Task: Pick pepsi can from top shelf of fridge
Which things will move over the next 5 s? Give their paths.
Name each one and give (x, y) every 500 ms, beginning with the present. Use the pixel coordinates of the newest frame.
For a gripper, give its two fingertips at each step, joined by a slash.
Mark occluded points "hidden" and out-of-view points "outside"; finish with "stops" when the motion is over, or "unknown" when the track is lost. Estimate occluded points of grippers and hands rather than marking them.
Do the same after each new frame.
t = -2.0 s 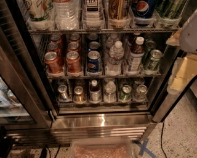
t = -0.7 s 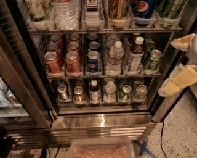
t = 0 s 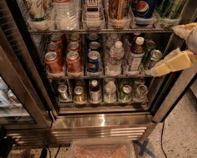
gripper with yellow fingers: (151, 73)/(174, 29) (149, 66)/(177, 27) (147, 63)/(177, 26) (140, 59)/(176, 26) (129, 57)/(173, 30) (135, 45)/(186, 27) (146, 31)/(196, 22) (146, 28)/(196, 23) (139, 24)/(181, 16) (133, 20)/(165, 10) (138, 19)/(162, 11)

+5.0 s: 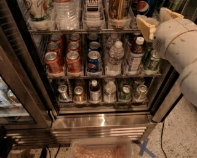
gripper with yellow fingers: (138, 19)/(162, 11) (136, 22)/(172, 10) (134, 20)/(173, 8) (133, 18)/(169, 6) (132, 16)/(166, 5) (132, 13)/(164, 4) (133, 12)/(165, 2) (132, 10)/(163, 2) (132, 9)/(162, 1) (132, 7)/(160, 1) (133, 6)/(159, 1)

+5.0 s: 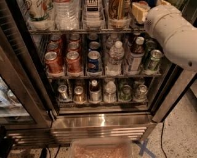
blue pepsi can: (145, 10) (145, 10) (145, 8) (145, 5) (145, 2) (149, 6) (153, 10) (147, 12) (142, 14) (139, 18) (130, 29)
gripper with yellow fingers: (133, 6)/(159, 1) (133, 6)/(159, 1) (134, 5)/(159, 0) (136, 2)/(159, 0) (137, 0)/(160, 0) (139, 6)/(165, 2) (140, 12)/(171, 4) (135, 13)/(164, 5) (129, 14)/(158, 6) (126, 19)/(154, 11) (115, 34)/(142, 24)

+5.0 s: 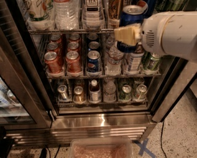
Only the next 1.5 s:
blue pepsi can: (130, 29) (125, 37) (120, 46) (117, 52)
gripper with yellow fingers: (115, 34)/(142, 24) (111, 43)/(137, 31) (107, 52)/(132, 38) (104, 58)/(128, 43)

